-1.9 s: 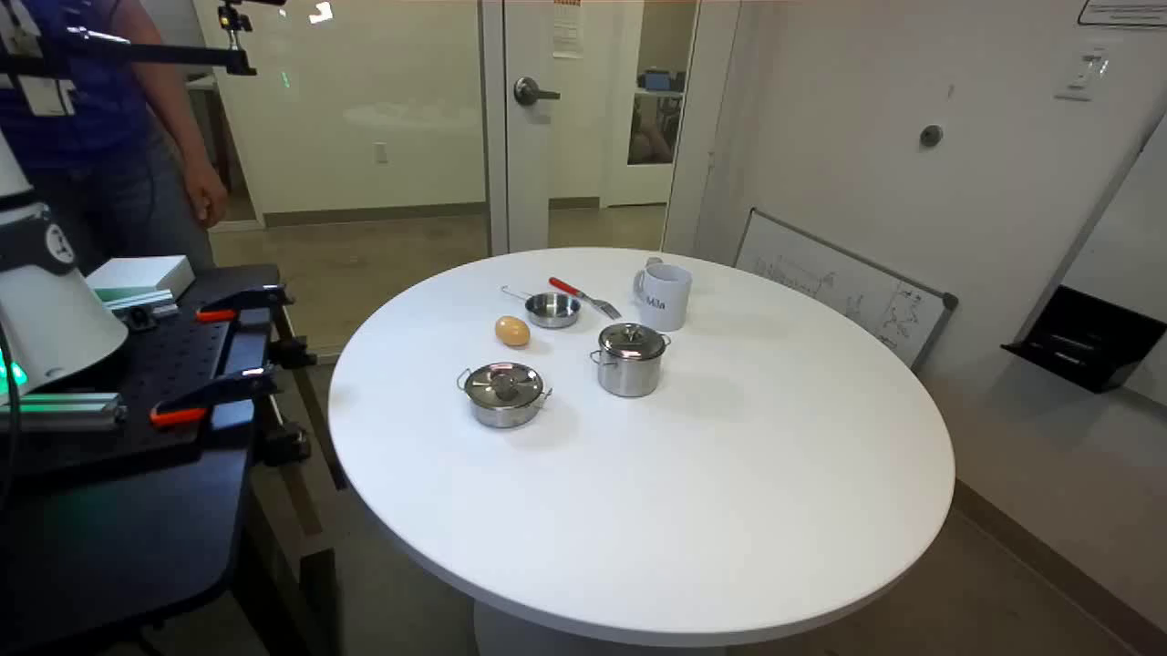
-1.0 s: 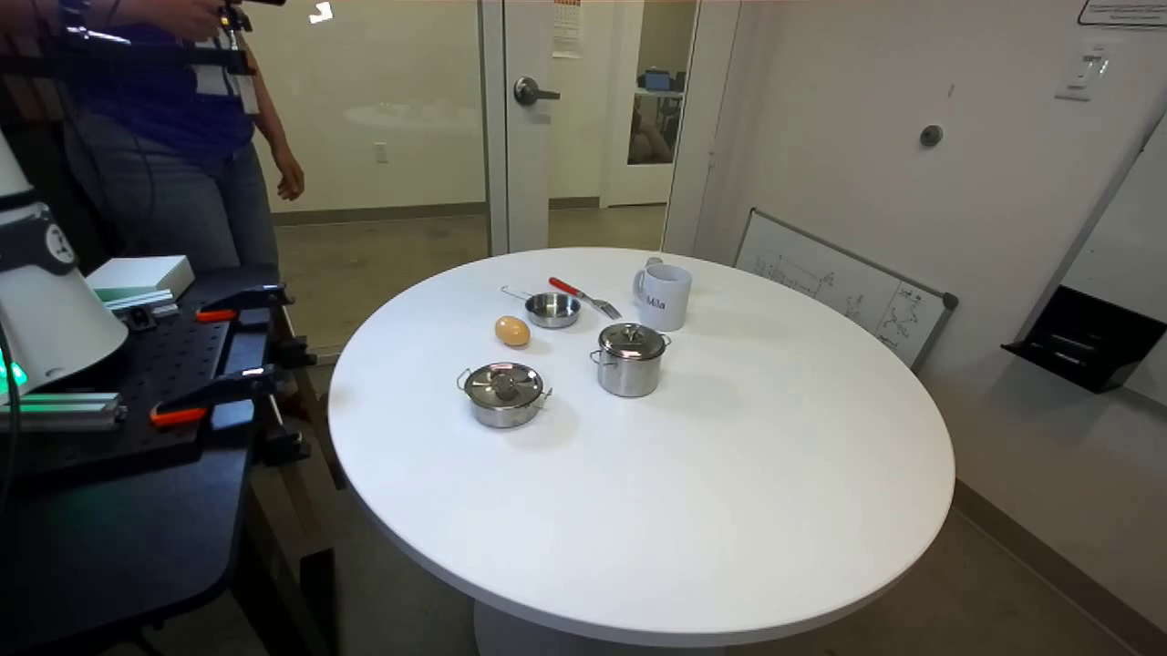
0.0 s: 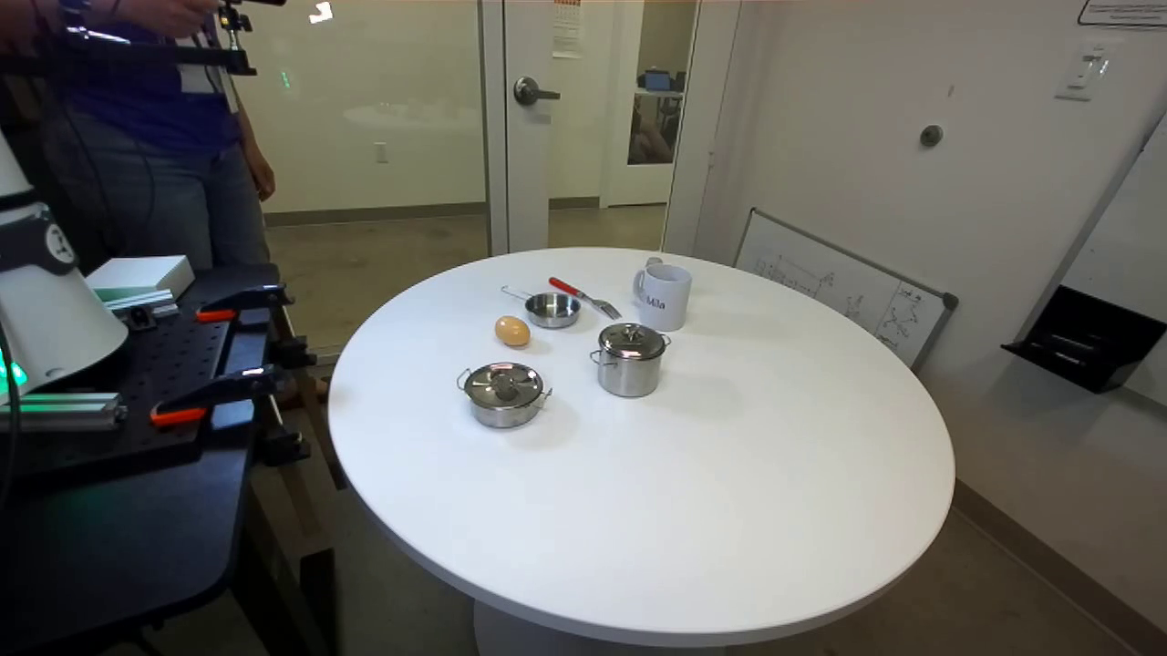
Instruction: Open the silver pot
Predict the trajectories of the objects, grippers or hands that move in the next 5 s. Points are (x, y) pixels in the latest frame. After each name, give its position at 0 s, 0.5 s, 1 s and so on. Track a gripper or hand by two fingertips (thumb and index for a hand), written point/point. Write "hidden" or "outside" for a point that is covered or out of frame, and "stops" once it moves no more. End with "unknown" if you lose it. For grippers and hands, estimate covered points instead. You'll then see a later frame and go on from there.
hand on the left: (201, 2)/(217, 7) (224, 51)/(243, 60) (248, 100)/(270, 113) (236, 156)/(260, 176) (200, 72)/(222, 89) (193, 47)/(214, 59) (201, 103)/(223, 116) (196, 115)/(219, 132) (178, 97)/(200, 116) (156, 91)/(179, 114) (140, 102)/(160, 125)
gripper: outside outside outside (591, 124)/(584, 121) (600, 185)/(601, 162) (603, 186)/(604, 162) (640, 228)/(642, 201) (656, 317)/(663, 286) (651, 334)/(661, 302) (639, 318)/(657, 291) (616, 323)/(641, 301)

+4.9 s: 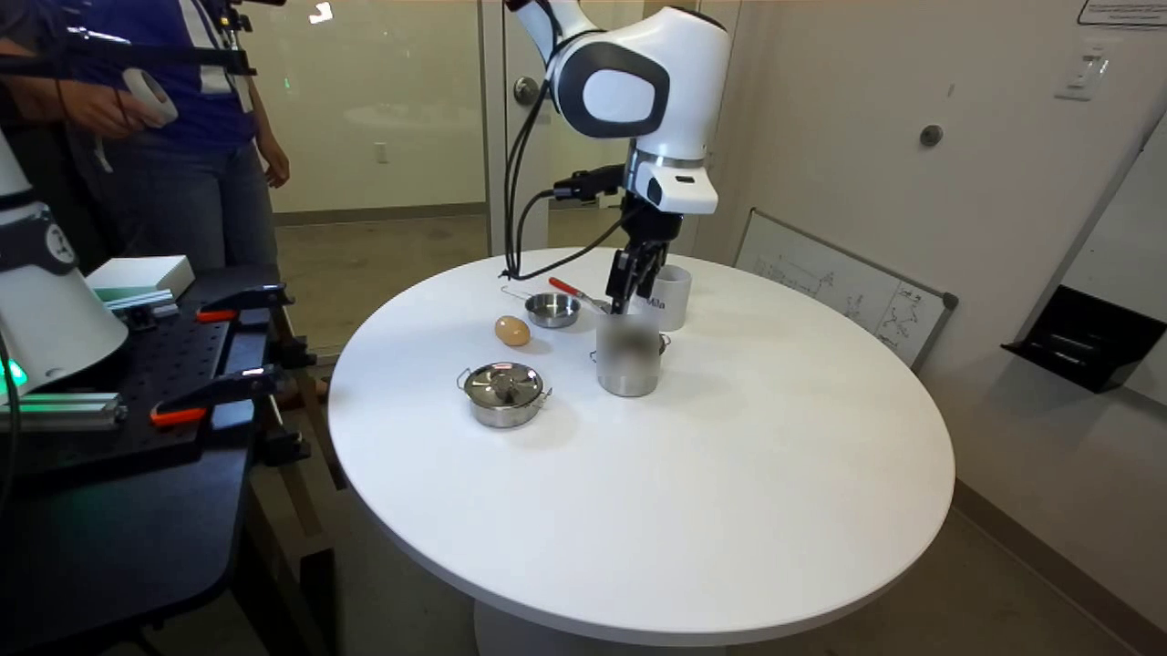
silver pot lid: (631, 339) (631, 339) (631, 339) (631, 339) (631, 339) (631, 339) (631, 339) (631, 339) (631, 339) (642, 328) (652, 316)
hand on the left: (139, 100)/(159, 124) (148, 112)/(168, 135) (155, 120)/(175, 144) (159, 119)/(180, 142) (170, 120)/(193, 142) (163, 122)/(186, 145) (156, 122)/(178, 146) (152, 121)/(174, 146) (148, 120)/(170, 146) (123, 107)/(145, 132) (99, 93)/(119, 118)
gripper: (619, 322)/(643, 299) (614, 326)/(640, 304) (610, 334)/(637, 312) (615, 340)/(638, 321) (626, 332)/(641, 319) (630, 328)/(643, 317) (627, 334)/(644, 318) (628, 337)/(647, 320) (631, 336)/(637, 331) (633, 336)/(639, 331) (656, 309)/(662, 303)

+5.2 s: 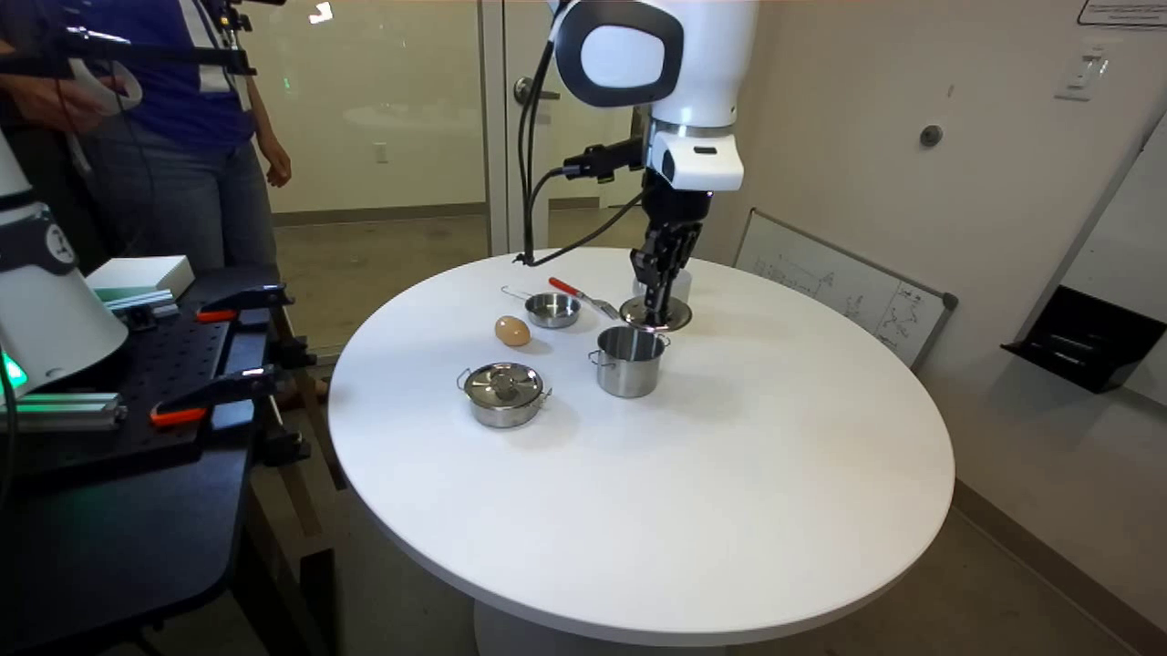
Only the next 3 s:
silver pot lid: (656, 312) (629, 369) (624, 408) (624, 420) (624, 428) stops
hand on the left: (89, 87)/(109, 113) (40, 116)/(64, 152) (36, 106)/(60, 137) (87, 126)/(108, 150) (109, 107)/(128, 129) (115, 68)/(133, 90) (120, 40)/(137, 62)
gripper: (654, 310)/(660, 305) (625, 368)/(634, 363) (618, 407)/(629, 402) (621, 414)/(632, 409) (619, 423)/(629, 420) (609, 440)/(636, 431) (644, 381)/(690, 356)

